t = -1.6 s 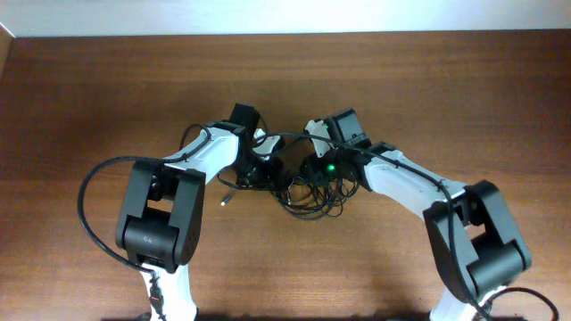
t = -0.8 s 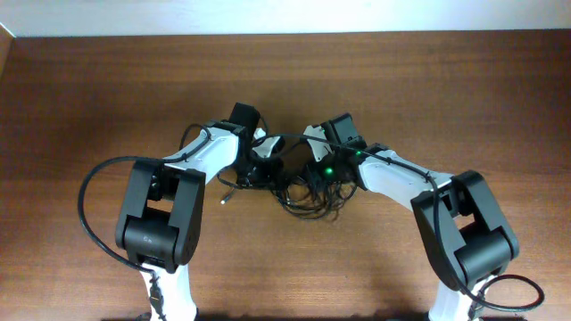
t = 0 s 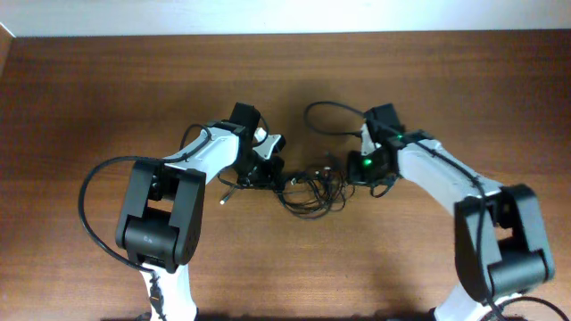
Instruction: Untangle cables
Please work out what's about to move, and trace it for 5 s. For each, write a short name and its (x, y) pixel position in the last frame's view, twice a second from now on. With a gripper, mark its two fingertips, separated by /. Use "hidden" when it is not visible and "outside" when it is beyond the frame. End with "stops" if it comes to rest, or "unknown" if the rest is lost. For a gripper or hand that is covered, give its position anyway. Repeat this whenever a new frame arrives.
robot's left gripper: (282, 188)/(282, 188) (281, 190)/(282, 190) (282, 190)/(282, 190) (281, 190)/(281, 190) (281, 190)/(281, 190) (281, 190)/(281, 190) (281, 187)/(281, 187) (281, 188)/(281, 188) (274, 176)/(291, 177) (303, 193)/(324, 199) (310, 189)/(330, 193)
robot's right gripper: (353, 178)/(354, 178) (388, 198)/(395, 199) (327, 148)/(340, 147) (309, 168)/(322, 161) (303, 176)/(312, 165) (300, 174)/(306, 165) (308, 151)/(308, 151) (371, 146)/(374, 146) (386, 172)/(428, 176) stops

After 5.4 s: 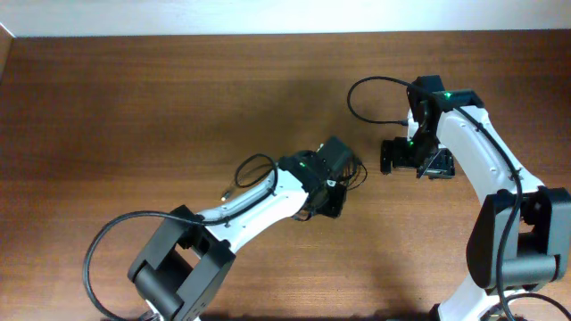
thin black cable: (327, 180) (327, 180) (328, 182) (307, 131) (307, 144) (312, 163) (309, 168) (285, 157) (302, 164) (312, 177) (323, 190)
thicker black USB cable: (312, 185) (314, 185) (316, 186) (295, 127) (294, 139) (300, 157) (299, 161) (274, 152) (288, 157) (299, 171) (310, 184)
long black cable: (296, 184) (298, 184) (302, 185) (283, 134) (289, 147) (297, 164) (293, 168) (266, 159) (284, 165) (296, 177) (308, 188)
robot's left gripper: (320, 201)/(335, 205) (302, 178)/(316, 180) (279, 188)/(286, 188) (257, 97)/(257, 97) (260, 129)/(261, 130) (283, 139)/(283, 139) (275, 142)/(275, 142) (236, 138)/(236, 138) (266, 143)/(266, 143) (281, 154)/(281, 154) (293, 160)/(293, 160)
robot's right gripper: (386, 171)/(428, 176) (386, 171)/(428, 176) (386, 171)/(428, 176) (384, 168)/(426, 172) (391, 157)/(403, 161) (337, 176)/(337, 161) (337, 159)/(337, 159) (397, 137)/(399, 137) (359, 139)/(369, 142) (330, 135)/(350, 141) (282, 146)/(293, 151)

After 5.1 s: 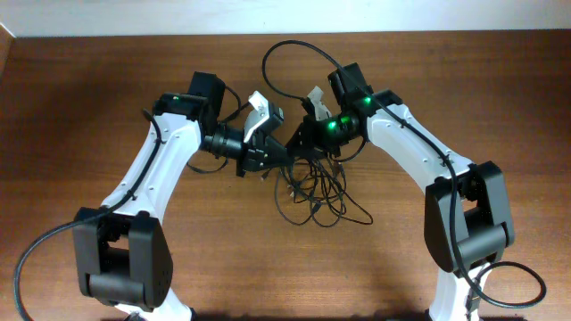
thin black cable: (325, 193) (325, 194) (335, 185) (401, 180) (396, 191) (390, 191) (383, 192) (373, 190) (346, 177) (319, 164) (281, 157)
thicker black USB cable: (312, 187) (312, 188) (315, 180) (373, 175) (375, 180) (373, 184) (372, 188) (369, 188) (358, 176) (348, 164) (344, 144)
long black cable: (310, 191) (311, 191) (319, 185) (393, 180) (388, 185) (381, 189) (373, 193) (361, 193) (328, 176) (294, 160) (260, 154)
robot's left gripper: (293, 160)/(293, 160) (293, 160)/(293, 160) (292, 155)/(292, 155) (225, 143)/(227, 143) (245, 139)/(270, 139) (321, 141)/(343, 145) (362, 171)/(379, 167) (363, 176)/(388, 151) (371, 175)/(371, 175) (280, 127)/(280, 127) (239, 133)/(239, 133)
robot's right gripper: (285, 150)/(288, 152) (279, 163)/(290, 166) (334, 158)/(334, 158) (462, 160)/(462, 161) (425, 159)/(425, 159) (379, 156)/(379, 156) (381, 152)/(381, 152) (381, 152)/(381, 152) (388, 154)/(388, 154) (434, 163)/(435, 163) (425, 123)/(426, 123)

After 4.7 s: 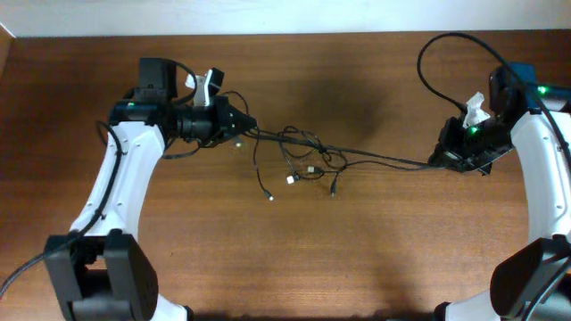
thin black cable: (308, 159) (263, 155) (232, 185) (229, 186) (246, 183) (266, 178) (272, 177) stops
thicker black USB cable: (344, 160) (344, 134) (290, 164) (289, 164) (295, 156) (309, 144) (317, 141) stops
long black cable: (281, 153) (245, 155) (239, 177) (237, 177) (246, 170) (259, 163) (263, 160) stops
robot's left gripper: (252, 123)/(252, 123) (225, 136)/(225, 136) (208, 145)/(246, 138) (214, 160)/(225, 159) (234, 175)/(234, 175) (276, 154)/(276, 154) stops
robot's right gripper: (433, 162)/(433, 162) (409, 103)/(415, 106) (412, 138)/(442, 157) (354, 179)/(386, 185) (318, 203)/(348, 202) (269, 205)/(288, 196) (274, 188)/(282, 184) (259, 202)/(276, 193) (237, 213)/(255, 198) (236, 212)/(259, 193) (242, 213)/(265, 194)

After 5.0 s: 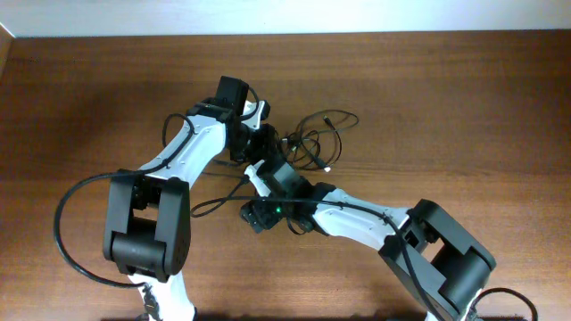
thin black cable: (272, 178) (275, 177) (278, 171) (328, 159) (360, 157) (370, 146) (397, 108) (506, 70) (517, 102) (504, 148) (497, 176)
thicker black USB cable: (319, 141) (322, 139) (312, 150) (316, 169) (327, 167) (329, 166) (333, 165) (337, 165) stops
long black cable: (265, 160) (267, 160) (260, 169) (272, 188) (277, 196) (280, 199) (284, 201) stops
robot's left gripper: (276, 155)/(276, 155) (277, 155)/(277, 155) (260, 159)/(293, 153) (258, 159)/(292, 153) (274, 152)/(293, 155) (311, 180)/(324, 192) (320, 197)/(321, 199) (304, 185)/(318, 198) stops
robot's right gripper: (242, 213)/(265, 194) (254, 214)/(254, 213) (270, 168)/(270, 168) (351, 74)/(351, 74) (373, 66)/(373, 66) (394, 81)/(394, 81) (440, 14)/(440, 14) outside outside outside (517, 173)/(518, 174)

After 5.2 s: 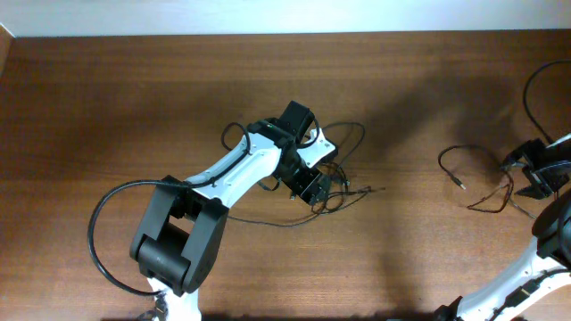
thin black cable: (489, 183) (501, 185) (505, 198) stops
thicker black USB cable: (340, 169) (342, 171) (342, 171) (339, 169) (336, 167) (301, 176) (297, 166) (299, 161) (301, 156) (307, 158) (314, 160)
long black cable: (285, 201) (285, 200) (285, 200) (283, 200) (285, 195) (260, 184) (248, 172) (245, 170) (247, 168) (254, 160) (260, 152)
robot's left gripper: (301, 178)/(325, 198) (316, 180)/(317, 180) (314, 177)/(315, 177) (313, 175)/(313, 175) (291, 158)/(291, 158) (270, 155)/(271, 154) (282, 158)/(298, 156) (289, 165)/(305, 148) (308, 159)/(308, 159) (276, 159)/(278, 158) (250, 165)/(273, 156)
robot's right gripper: (499, 169)/(515, 192) (424, 140)/(448, 158) (388, 185)/(401, 196) (376, 197)/(376, 198) (370, 169)/(370, 169) (310, 164)/(310, 164) (288, 111)/(288, 111) (292, 100)/(292, 100) (290, 101)/(290, 101) (305, 91)/(305, 91) (374, 121)/(374, 121)

